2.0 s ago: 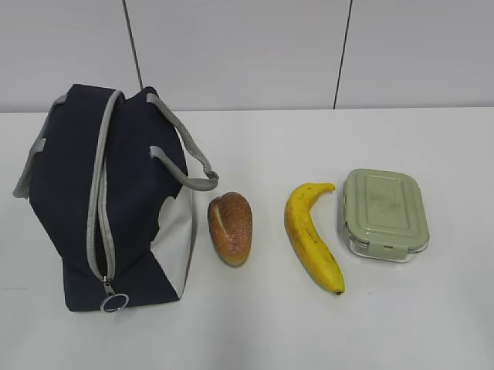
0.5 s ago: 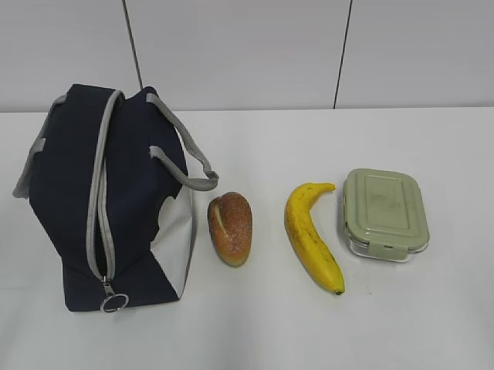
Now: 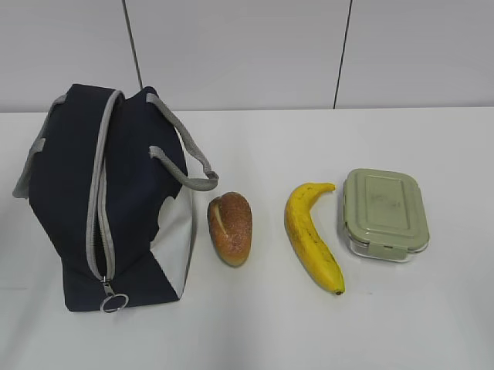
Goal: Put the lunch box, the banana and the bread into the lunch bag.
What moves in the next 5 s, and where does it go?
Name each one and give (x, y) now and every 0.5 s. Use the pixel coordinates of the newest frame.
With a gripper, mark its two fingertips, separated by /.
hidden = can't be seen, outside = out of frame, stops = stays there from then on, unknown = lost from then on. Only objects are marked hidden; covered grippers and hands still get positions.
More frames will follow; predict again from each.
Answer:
robot's left gripper: outside outside (15, 110)/(56, 103) (42, 136)/(81, 128) (55, 135)/(55, 135) (50, 127)/(50, 127) (60, 129)/(60, 129) (63, 129)/(63, 129) stops
robot's right gripper: outside outside outside outside outside outside outside outside (436, 216)/(468, 223) (410, 182)/(436, 193) (411, 187)/(445, 198)

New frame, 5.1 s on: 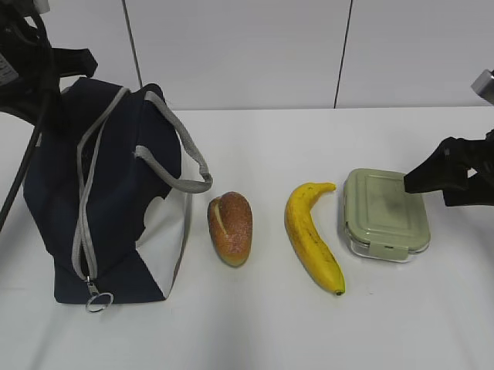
navy lunch bag: (113, 195) (113, 195) (113, 195) (113, 195) (114, 195) (119, 193) (124, 192) (129, 190) (132, 189) (135, 189) (138, 190)
green-lidded lunch box: (385, 214) (385, 214) (384, 214) (381, 213) (373, 202) (356, 168) (340, 134) (266, 88) (184, 80) (167, 133) (174, 160)
robot's left gripper: (64, 129)/(64, 129) (64, 129)/(64, 129) (66, 130)/(66, 130) (66, 130)/(66, 130) (66, 130)/(67, 130) (67, 130)/(67, 130) (88, 128)/(88, 128) (103, 122)/(103, 122) (109, 118)/(109, 118) stops
robot's right gripper: (409, 185)/(444, 197) (407, 191)/(438, 206) (401, 214)/(430, 229) (386, 216)/(410, 233) (382, 209)/(402, 224) (380, 207)/(394, 220) (367, 149)/(375, 168) (290, 87)/(298, 112) (206, 65)/(219, 95) (187, 124)/(205, 146) (203, 153)/(224, 168)

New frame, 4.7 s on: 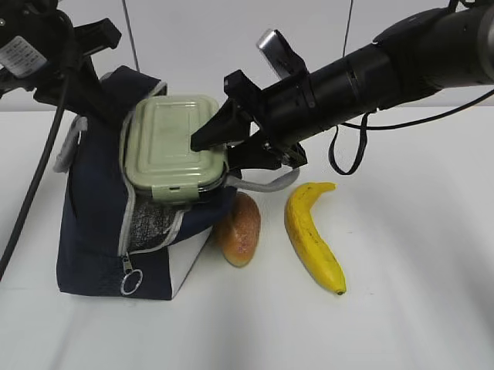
green-lidded lunch box: (175, 150) (174, 166) (154, 169) (152, 195) (151, 205) (151, 210) (152, 216) (149, 218) (145, 219) stops
robot's left gripper: (110, 117)/(110, 117) (110, 117)/(110, 117) (109, 120)/(109, 120) (108, 121)/(108, 121) (107, 124)/(107, 124) (106, 125)/(106, 125) (105, 126)/(105, 126) (100, 128)/(100, 128) (98, 129)/(98, 129) (92, 132)/(92, 132) (92, 132)/(92, 132)
robot's right gripper: (197, 139)/(216, 157) (191, 156)/(213, 171) (150, 156)/(174, 170) (145, 197)/(167, 210) (147, 197)/(168, 210) (140, 200)/(174, 218) (129, 177)/(162, 195) (138, 144)/(173, 160) (218, 85)/(256, 95) (295, 93)/(339, 94) (319, 182)/(363, 181)

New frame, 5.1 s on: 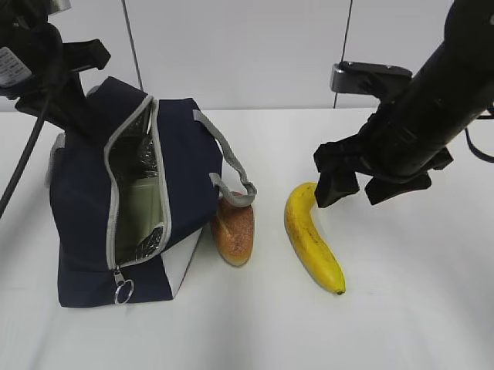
yellow banana: (310, 237) (310, 237) (311, 238) (307, 241) (313, 182) (265, 123) (203, 121) (174, 161) (154, 206) (145, 210) (139, 205)
robot's right gripper: (319, 196)/(362, 194) (294, 243)/(333, 240) (274, 226)/(310, 224) (277, 237)/(300, 235) (294, 203)/(312, 200) (229, 93)/(247, 97) (186, 102)/(203, 108) (138, 152)/(159, 152) (124, 191)/(147, 194) (109, 175)/(131, 180) (113, 188)/(134, 193)

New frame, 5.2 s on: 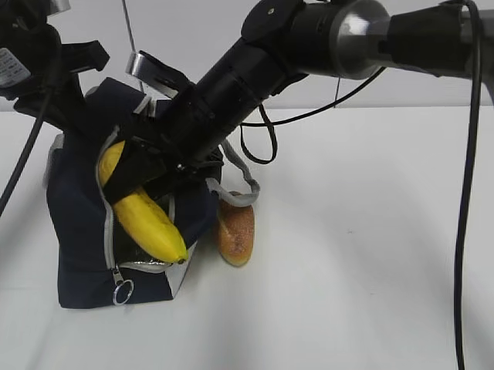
yellow banana: (138, 203) (136, 170) (132, 169) (133, 185) (130, 182) stops
robot's right gripper: (112, 188)/(133, 193) (113, 139)/(134, 149) (114, 141)/(135, 152) (111, 145)/(150, 165) (141, 131)/(174, 148) (185, 86)/(222, 96) (244, 141)/(282, 143) (271, 211)/(309, 211) (253, 226)/(288, 236) (226, 233)/(263, 240) (216, 223)/(253, 230)

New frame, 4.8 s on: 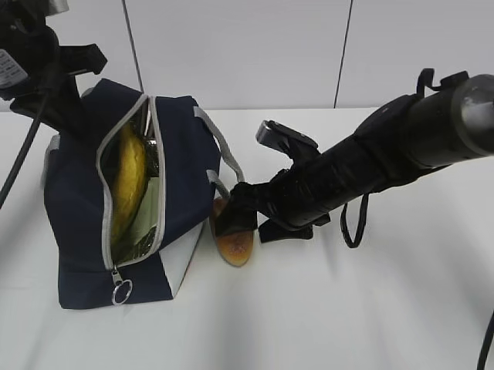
brown bread roll: (233, 230) (234, 231) (235, 232) (264, 191) (302, 136) (322, 93) (270, 75) (170, 130) (153, 141) (139, 165) (163, 185)
robot's right gripper: (219, 228)/(257, 235) (215, 220)/(251, 225) (221, 223)/(248, 227) (276, 189)/(301, 192) (308, 130)/(334, 134) (318, 91)/(346, 93) (260, 54)/(284, 73) (166, 113)/(193, 132) (137, 122)/(164, 142) (129, 125)/(166, 152) (141, 117)/(177, 140)

